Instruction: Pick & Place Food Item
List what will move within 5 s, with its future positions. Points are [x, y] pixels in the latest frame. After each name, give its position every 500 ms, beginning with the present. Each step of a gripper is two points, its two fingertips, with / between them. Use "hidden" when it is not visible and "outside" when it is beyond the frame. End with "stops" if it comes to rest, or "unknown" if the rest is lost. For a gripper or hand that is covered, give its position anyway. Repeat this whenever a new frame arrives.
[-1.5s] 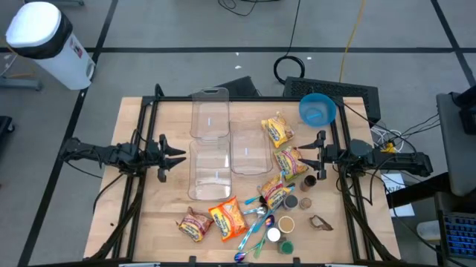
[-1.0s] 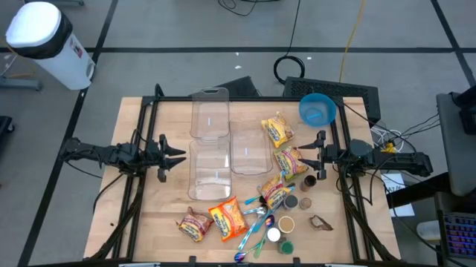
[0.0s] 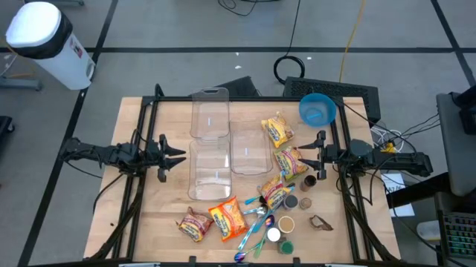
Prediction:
green-edged snack bag: [290, 162] [290, 162] [290, 162] [290, 162] [290, 162] [290, 162] [291, 161] [286, 149] [282, 138] [278, 128] [275, 126]
robot's left gripper: [186, 153]/[186, 158] [186, 153]/[186, 158] [186, 153]/[186, 158] [186, 153]/[186, 158] [186, 153]/[186, 158] [186, 153]/[186, 158] [186, 153]/[186, 158] [186, 153]/[186, 158] [183, 147]/[182, 153] [174, 123]/[175, 127] [209, 103]/[220, 116]
robot's right gripper: [298, 160]/[298, 150] [302, 155]/[301, 145] [309, 150]/[308, 140] [299, 145]/[300, 137] [288, 149]/[292, 144] [289, 152]/[293, 148] [290, 148]/[290, 148] [291, 138]/[291, 138] [292, 125]/[292, 125] [285, 119]/[285, 119] [283, 116]/[283, 116]

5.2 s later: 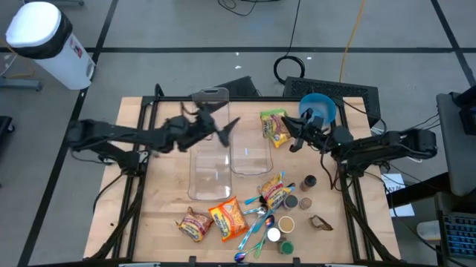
green-edged snack bag: [274, 125] [273, 127] [272, 129] [266, 128] [236, 115] [212, 101] [208, 98] stops
robot's left gripper: [229, 100]/[241, 116] [257, 112]/[265, 128] [262, 119]/[265, 130] [263, 121]/[263, 121] [229, 101]/[229, 101] [205, 91]/[205, 91] [203, 90]/[203, 90] [196, 88]/[197, 89] [188, 82]/[198, 88] [189, 80]/[202, 88] [191, 83]/[203, 91]
robot's right gripper: [281, 116]/[281, 116] [280, 119]/[280, 119] [280, 122]/[280, 122] [278, 124]/[278, 124] [281, 127]/[283, 117] [281, 124]/[284, 115] [281, 122]/[284, 114] [281, 122]/[284, 114] [280, 121]/[285, 114] [279, 126]/[286, 120] [277, 130]/[283, 125]

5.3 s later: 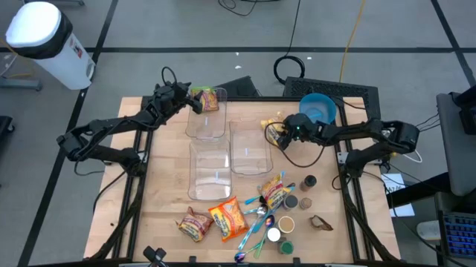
yellow snack bag: [277, 131] [275, 125] [272, 119] [266, 119] [263, 120] stops
robot's left gripper: [191, 84]/[203, 91] [192, 84]/[203, 90] [213, 88]/[221, 96] [239, 104]/[244, 116] [250, 115]/[254, 127] [250, 110]/[255, 120] [250, 110]/[253, 115] [251, 108]/[251, 109] [253, 114]/[254, 119] stops
robot's right gripper: [277, 131]/[281, 127] [279, 125]/[279, 125] [283, 114]/[283, 114] [271, 121]/[271, 121] [270, 121]/[270, 121] [269, 123]/[269, 123] stops

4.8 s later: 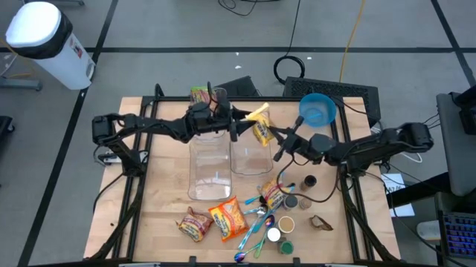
yellow snack bag: [260, 125] [263, 122] [263, 122] [262, 122] [248, 118] [225, 111] [207, 106] [206, 104] stops
robot's left gripper: [252, 113]/[255, 121] [253, 115]/[255, 121] [253, 115]/[255, 121] [254, 118]/[254, 119] [238, 106]/[238, 106] [211, 95]/[211, 96] [204, 102]/[204, 103] [198, 95]/[199, 95] [189, 86]/[192, 92] [187, 83]/[193, 93] [180, 76]/[190, 86]
robot's right gripper: [268, 126]/[268, 126] [270, 122]/[270, 122] [270, 122]/[270, 122] [269, 123]/[269, 123] [271, 130]/[275, 122] stops

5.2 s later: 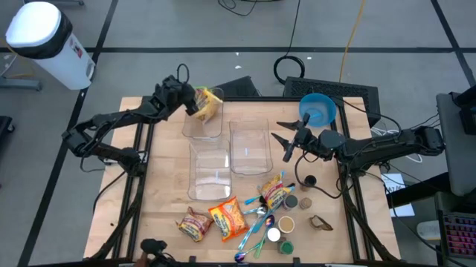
blue-edged snack bag: [275, 191] [275, 191] [275, 191] [275, 191] [275, 191] [275, 191] [275, 190] [277, 185] [268, 178] [257, 169] [256, 168]
robot's left gripper: [186, 83]/[194, 93] [190, 86]/[199, 96] [206, 100]/[212, 111] [199, 110]/[204, 120] [194, 115]/[198, 123] [194, 116]/[198, 124] [193, 115]/[198, 123] [193, 115]/[198, 123] [200, 117]/[201, 126] [223, 127]/[221, 138] [250, 143]/[247, 155]
robot's right gripper: [271, 132]/[276, 122] [271, 132]/[276, 122] [271, 132]/[276, 123] [269, 139]/[273, 130] [272, 171]/[274, 164] [280, 188]/[283, 181] [281, 188]/[282, 184] [281, 182]/[281, 182] [272, 171]/[272, 171] [260, 165]/[260, 165] [260, 164]/[260, 164]

